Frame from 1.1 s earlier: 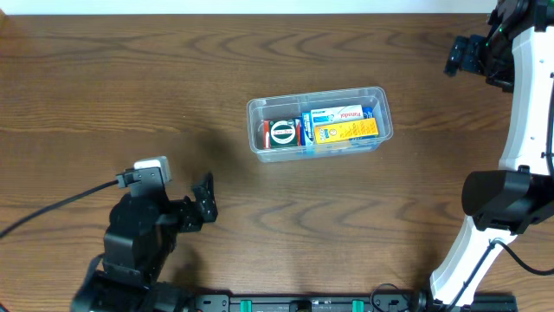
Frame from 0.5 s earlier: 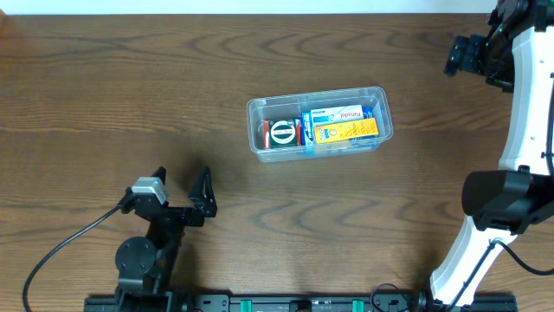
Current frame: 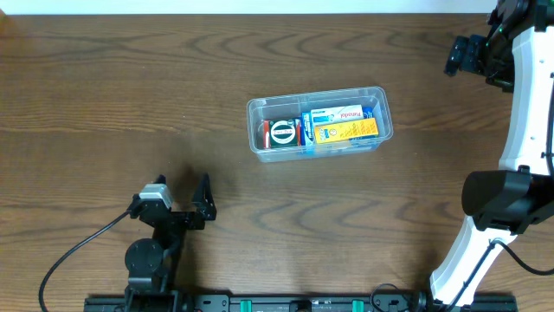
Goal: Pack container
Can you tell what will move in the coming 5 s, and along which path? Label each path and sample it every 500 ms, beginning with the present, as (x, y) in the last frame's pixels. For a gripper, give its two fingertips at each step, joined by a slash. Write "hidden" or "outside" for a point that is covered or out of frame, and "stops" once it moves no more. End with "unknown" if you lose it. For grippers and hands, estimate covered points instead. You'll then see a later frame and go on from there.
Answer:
robot's right gripper: (453, 74)/(503, 88) (453, 74)/(503, 88) (453, 74)/(503, 88) (444, 72)/(495, 84) (401, 74)/(464, 69) (459, 110)/(532, 109) (420, 147)/(481, 138) (406, 165)/(460, 156) (393, 174)/(442, 164) (389, 178)/(436, 169) (389, 178)/(436, 169)

